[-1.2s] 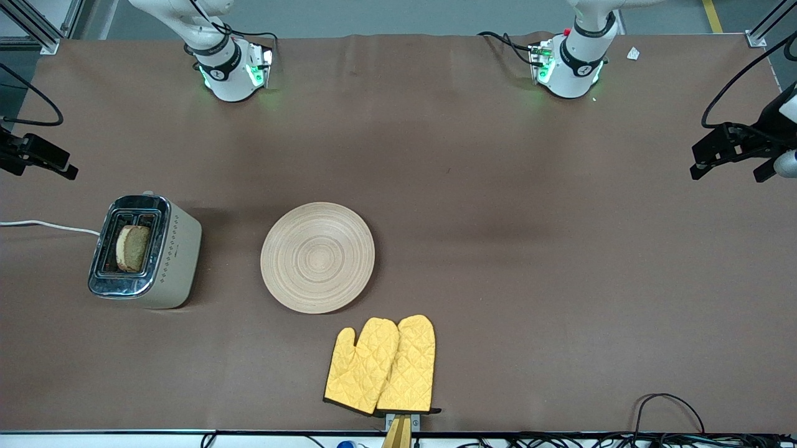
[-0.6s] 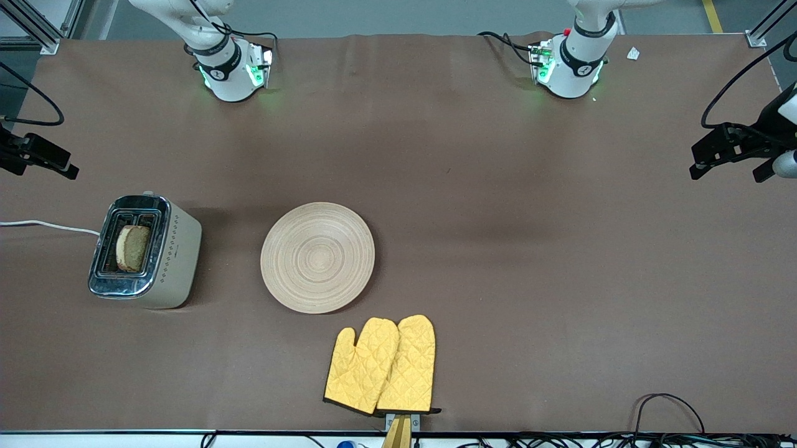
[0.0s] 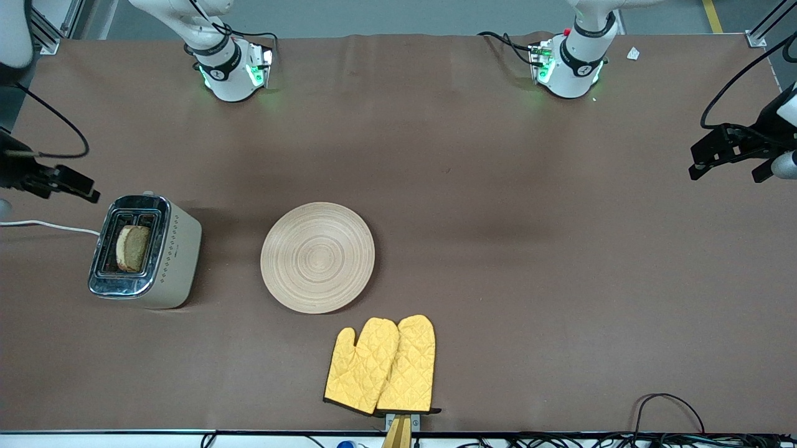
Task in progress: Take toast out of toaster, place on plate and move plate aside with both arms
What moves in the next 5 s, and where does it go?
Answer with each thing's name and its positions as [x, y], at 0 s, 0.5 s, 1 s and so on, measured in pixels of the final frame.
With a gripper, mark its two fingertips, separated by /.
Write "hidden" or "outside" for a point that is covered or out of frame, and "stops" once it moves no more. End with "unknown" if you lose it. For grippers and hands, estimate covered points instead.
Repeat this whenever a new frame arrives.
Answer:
slice of toast: [132, 248] [132, 248] [132, 248] [132, 248] [162, 233] [239, 235] [329, 248] [319, 256] [313, 254] stops
robot's left gripper: [694, 175]/[752, 178] [694, 175]/[752, 178] [694, 175]/[751, 178] [694, 175]/[751, 178] [694, 175]/[751, 178] [693, 175]/[751, 178] [683, 179]/[739, 182] [683, 178]/[737, 181] [641, 172]/[685, 178] [522, 232]/[546, 234] [406, 251]/[427, 247]
robot's right gripper: [50, 194]/[95, 198] [82, 229]/[121, 235] [101, 247]/[136, 253] [123, 251]/[133, 252] [135, 233]/[140, 234] [228, 225]/[233, 225] [325, 244]/[329, 244] [303, 256]/[307, 256] [279, 241]/[301, 246] [178, 242]/[214, 247] [53, 212]/[103, 215]

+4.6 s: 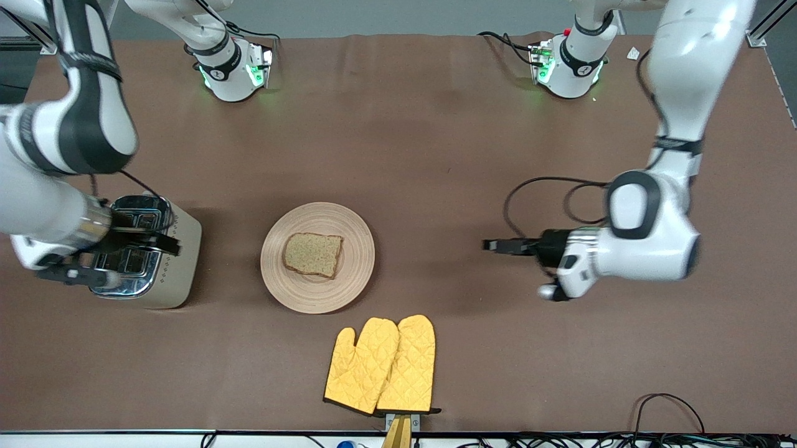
slice of toast: [313, 254] [313, 254] [315, 255] [324, 258] [333, 261] [401, 260] [515, 257] [564, 259] stops
round wooden plate: [318, 258] [318, 258] [320, 259] [328, 262] [336, 265] [406, 264] [523, 260] [573, 262] stops
robot's left gripper: [482, 245]/[505, 244] [384, 247]/[406, 244] [358, 243]/[379, 242] [350, 240]/[360, 240] [365, 251]/[367, 252] [444, 261]/[445, 262] [572, 258]/[572, 259] [618, 257]/[618, 258] [616, 257]/[616, 260] [677, 258]/[693, 272] [662, 243]/[701, 257]
robot's right gripper: [135, 245]/[175, 251] [29, 189]/[83, 191] [18, 177]/[72, 177] [11, 185]/[66, 184] [17, 185]/[71, 184] stops

